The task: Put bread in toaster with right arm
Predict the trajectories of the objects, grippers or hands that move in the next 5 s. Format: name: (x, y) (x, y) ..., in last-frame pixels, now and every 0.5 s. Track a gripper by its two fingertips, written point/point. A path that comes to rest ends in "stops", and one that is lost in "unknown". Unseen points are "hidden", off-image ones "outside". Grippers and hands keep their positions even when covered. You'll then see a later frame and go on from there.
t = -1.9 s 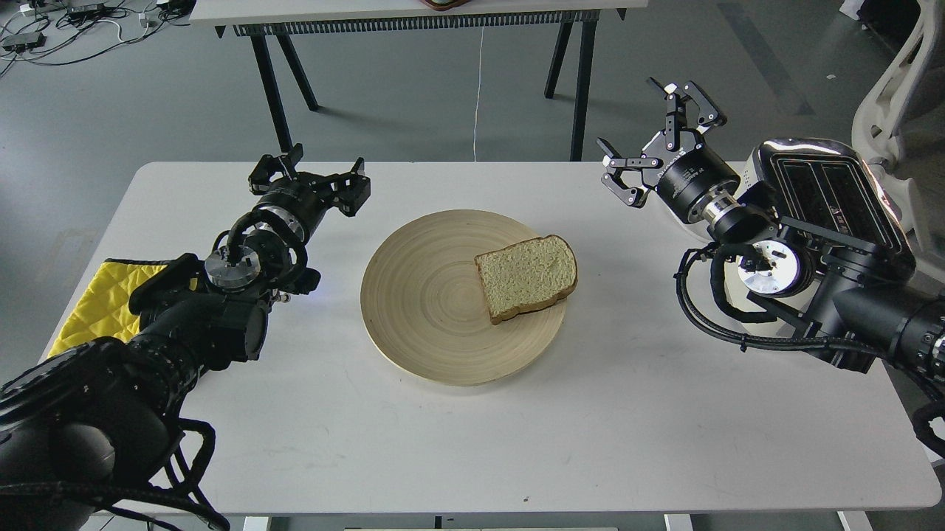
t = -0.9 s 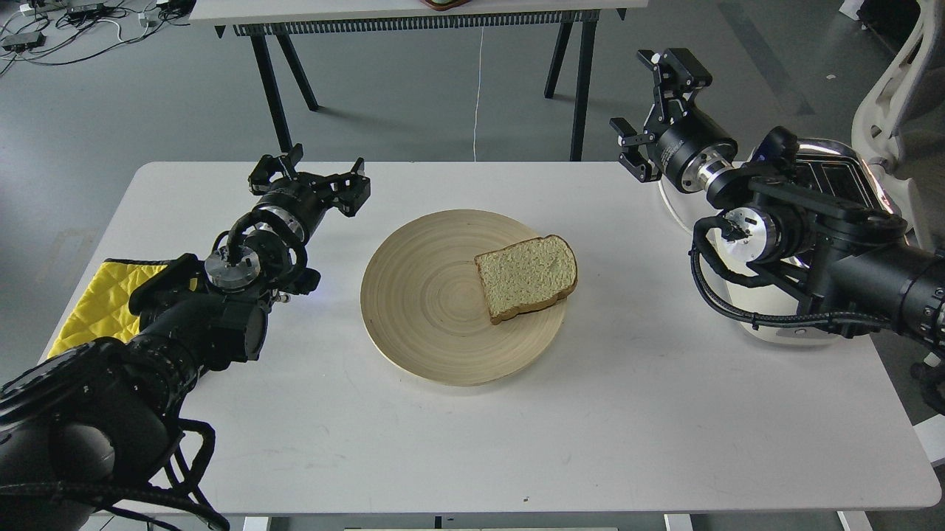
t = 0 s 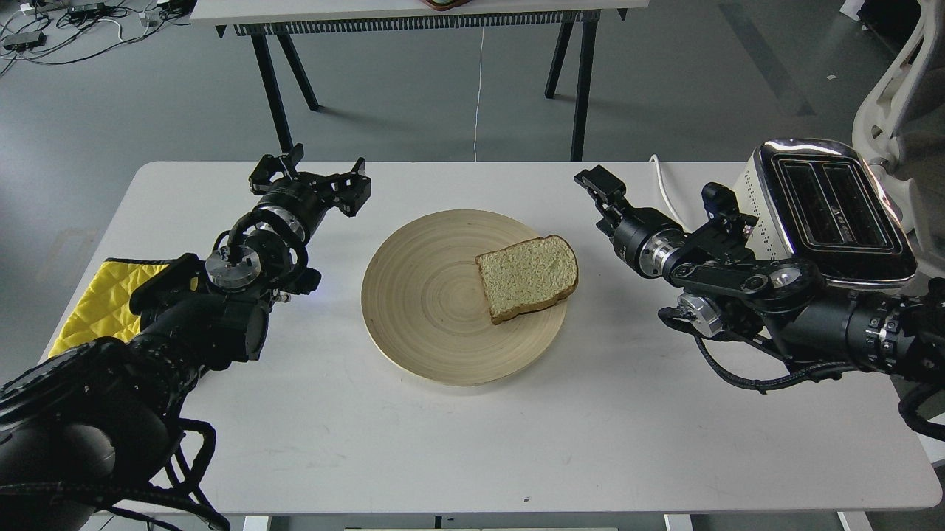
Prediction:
slice of bread: (527, 276) (527, 276) (527, 276) (527, 276) (527, 276) (526, 276) (525, 276) (522, 268) (518, 252) (546, 190) (658, 72)
robot's right gripper: (585, 178)/(606, 220) (571, 216)/(591, 254) (565, 234)/(583, 263) (565, 237)/(581, 263) (566, 240)/(578, 260) (567, 241)/(577, 257) (567, 244)/(575, 256) (568, 246)/(573, 254) (564, 238)/(568, 245) (564, 173)/(567, 181) (686, 40)/(689, 49)

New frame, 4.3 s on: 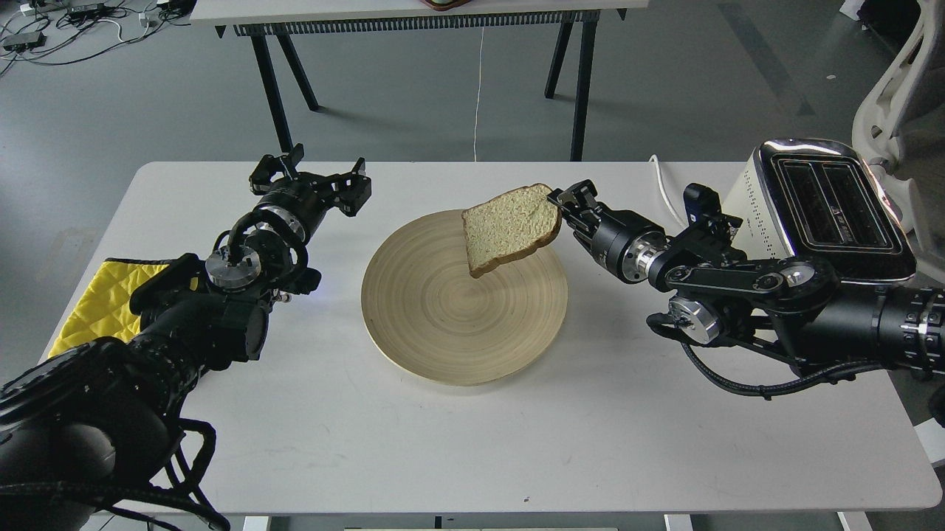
slice of bread: (511, 227) (623, 109) (746, 31) (851, 57) (883, 123) (871, 149) (860, 164) (855, 174) (861, 184) (861, 189) (845, 190)
robot's right gripper: (557, 201)/(560, 209) (636, 78)/(638, 88) outside outside outside (938, 97)/outside (921, 115)/(929, 121) (920, 132)/(928, 138) (938, 148)/outside (928, 150)/(936, 157) (878, 151)/(888, 159)

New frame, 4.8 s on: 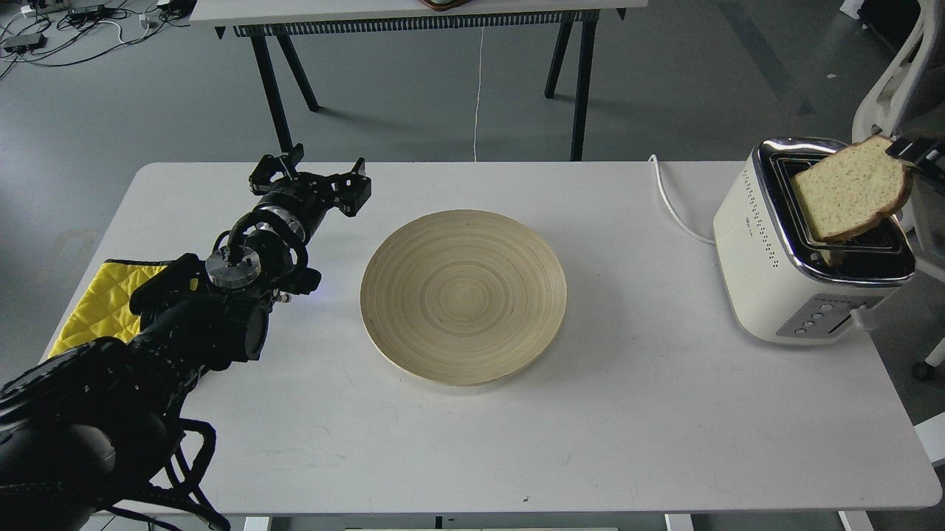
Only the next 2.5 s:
slice of bread: (850, 189) (836, 191) (822, 193) stops
robot's right gripper: (902, 146)/(913, 154) (850, 162)/(865, 174) (847, 103)/(878, 148) outside/(745, 47) (689, 38)/(644, 110) (636, 111)/(603, 172)

